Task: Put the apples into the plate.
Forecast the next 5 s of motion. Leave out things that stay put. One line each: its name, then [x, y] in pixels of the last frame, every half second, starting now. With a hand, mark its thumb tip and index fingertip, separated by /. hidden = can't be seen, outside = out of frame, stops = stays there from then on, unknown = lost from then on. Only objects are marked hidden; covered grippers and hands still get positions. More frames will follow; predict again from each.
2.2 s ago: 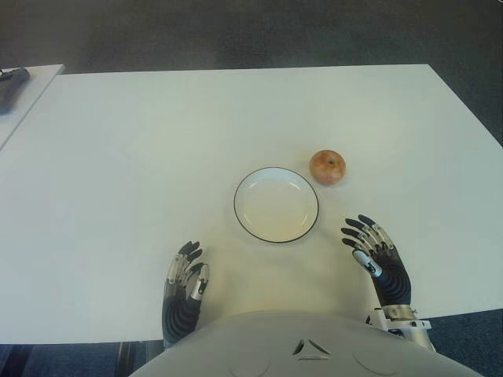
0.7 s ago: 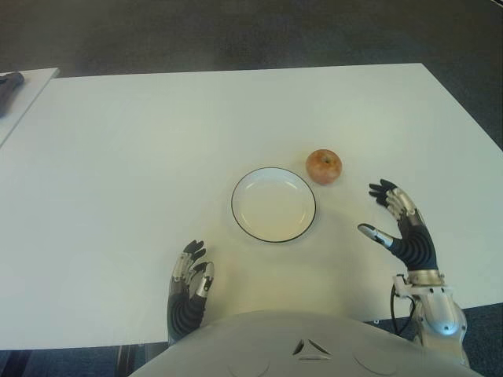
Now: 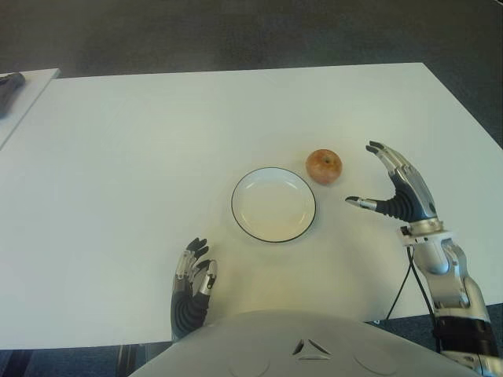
red-yellow apple: [324, 167] [324, 167] [324, 167] [324, 167] [323, 168] [322, 169] [321, 170] [321, 171] [321, 172] [324, 175] [327, 178]
right robot hand: [346, 200]/[369, 142] [330, 174]/[351, 121] [317, 165]/[335, 116] [313, 166]/[328, 120] [308, 168]/[323, 122] [304, 170]/[318, 123] [302, 173]/[316, 127] [301, 176]/[314, 130] [304, 182]/[313, 136] [309, 187]/[317, 144] [316, 193]/[324, 153]

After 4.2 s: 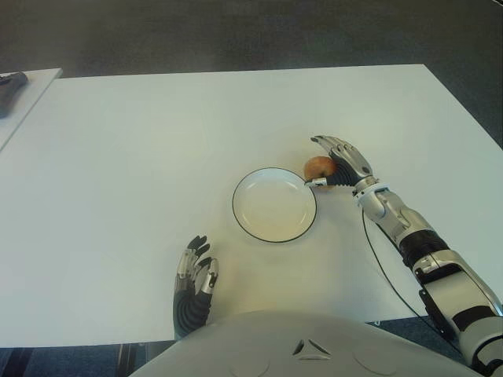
red-yellow apple: [321, 173] [325, 176] [328, 180] [332, 183] [330, 185] [329, 188] [328, 189] [327, 189] [326, 189] [323, 190] [319, 191]
white plate with dark rim: [274, 205] [275, 204] [275, 204] [275, 203] [273, 204] [272, 204] [270, 204] [269, 205] [268, 205] [265, 205] [260, 206]
right robot hand: [305, 184]/[313, 138] [312, 190]/[320, 148] [319, 195]/[327, 157] [326, 201]/[334, 167] [325, 204]/[333, 168] [324, 206]/[333, 170] [323, 207]/[331, 171] [323, 208]/[330, 172] [322, 208]/[329, 173] [320, 208]/[322, 172] [318, 208]/[314, 172]

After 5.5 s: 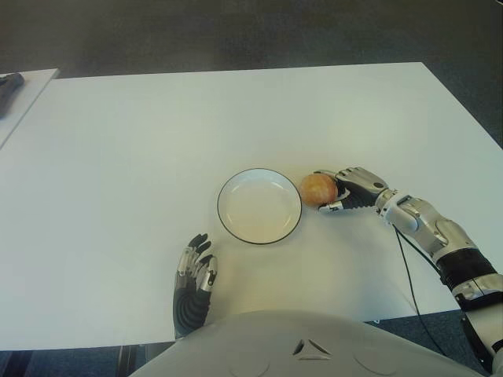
red-yellow apple: [318, 191] [317, 188] [317, 185] [317, 183] [319, 187] [322, 200] [324, 213] [326, 222] stops
right robot hand: [318, 208]/[314, 172] [317, 204]/[314, 163] [318, 196]/[317, 156] [320, 190]/[320, 150] [321, 186]/[321, 147] [318, 186]/[318, 146] [316, 186]/[315, 146] [311, 189]/[309, 147] [305, 195]/[301, 151] [304, 205]/[298, 161] [307, 212]/[300, 164]

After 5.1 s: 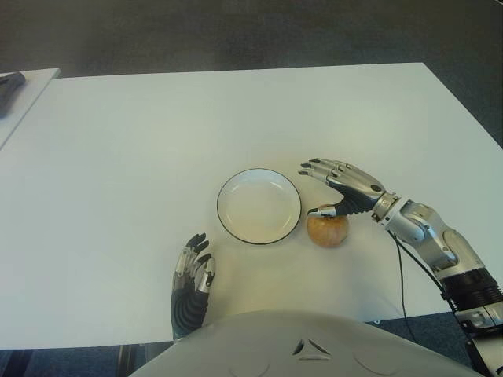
right robot hand: [307, 213]/[300, 165] [315, 218]/[308, 168] [320, 224]/[313, 172] [324, 231]/[315, 177] [323, 239]/[313, 185] [321, 246]/[310, 191] [316, 252]/[305, 200] [312, 248]/[301, 198] [311, 246]/[300, 194] [311, 245]/[303, 196] [312, 242]/[309, 200]

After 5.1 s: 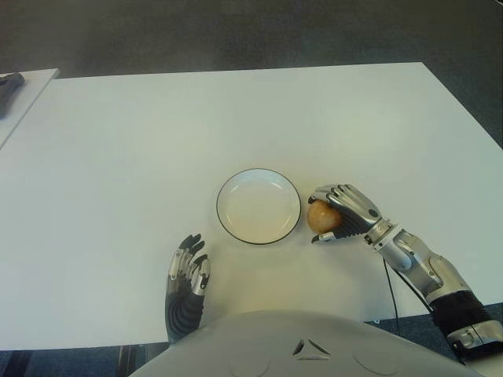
red-yellow apple: [325, 217] [324, 215] [322, 213] [320, 197] [311, 180] [298, 173] [273, 185] [265, 196] [264, 198] [262, 198] [255, 197]
left robot hand: [207, 260]/[192, 236] [205, 260]/[191, 235] [204, 259]/[191, 234] [206, 258]/[193, 234] [208, 257]/[195, 233] stops
right robot hand: [312, 241]/[310, 200] [309, 239]/[309, 199] [307, 237]/[307, 198] [304, 221]/[304, 181] [294, 206]/[295, 164] [281, 200]/[281, 156] [259, 213]/[257, 171] [251, 222]/[249, 183] [252, 225]/[248, 186] [254, 224]/[247, 182] [253, 219]/[242, 168]

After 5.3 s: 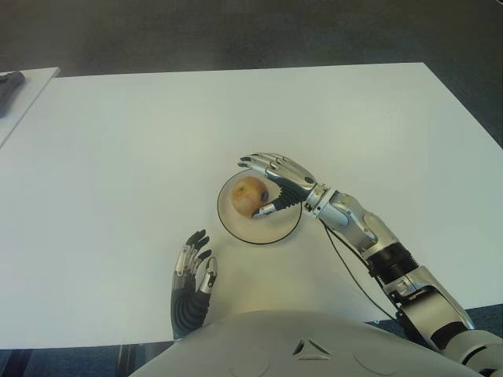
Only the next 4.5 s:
red-yellow apple: [250, 196] [260, 194] stops
left robot hand: [214, 258]/[199, 232] [214, 258]/[200, 232] [212, 256]/[197, 231] [207, 252]/[193, 228] [201, 251]/[187, 229] [194, 251]/[180, 230] [191, 252]/[177, 231] stops
right robot hand: [252, 217]/[240, 159] [261, 204]/[252, 146] [284, 189]/[283, 135] [311, 193]/[315, 140] [324, 216]/[327, 161] [333, 234]/[332, 184] [329, 237]/[329, 193] [323, 239]/[326, 197] [317, 235]/[323, 201] [315, 232]/[323, 200]

